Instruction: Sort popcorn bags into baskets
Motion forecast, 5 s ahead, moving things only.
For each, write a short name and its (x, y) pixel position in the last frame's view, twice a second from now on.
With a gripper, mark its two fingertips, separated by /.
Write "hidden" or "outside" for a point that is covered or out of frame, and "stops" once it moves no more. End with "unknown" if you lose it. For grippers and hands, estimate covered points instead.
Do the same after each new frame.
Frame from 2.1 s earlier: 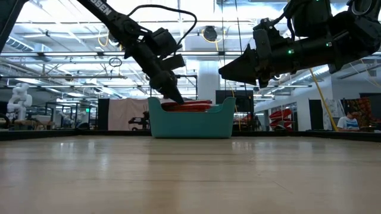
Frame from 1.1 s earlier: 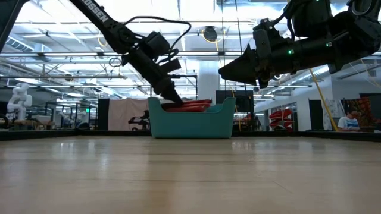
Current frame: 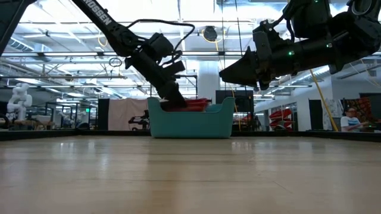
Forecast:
robot's left gripper: (186, 106)/(187, 107) (187, 102)/(187, 102) (184, 109)/(183, 110) (182, 107)/(182, 108) (176, 73)/(176, 73) (151, 62)/(151, 61) (135, 69)/(134, 68) (133, 66)/(133, 65) stops
robot's right gripper: (220, 76)/(223, 80) (220, 77)/(223, 81) (220, 75)/(223, 79) (220, 76)/(223, 80) (221, 78)/(223, 81) (226, 68)/(226, 69) (252, 78)/(252, 78) (272, 83)/(272, 83) (285, 81)/(285, 81) (296, 64)/(296, 64) (299, 62)/(299, 62)

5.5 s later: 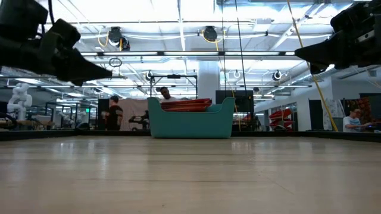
robot's left gripper: (113, 73)/(113, 73) (108, 80)/(108, 80) (101, 67)/(101, 67) (96, 71)/(96, 71) (94, 62)/(94, 62) (87, 50)/(87, 50) (80, 45)/(80, 45) (82, 47)/(82, 46) stops

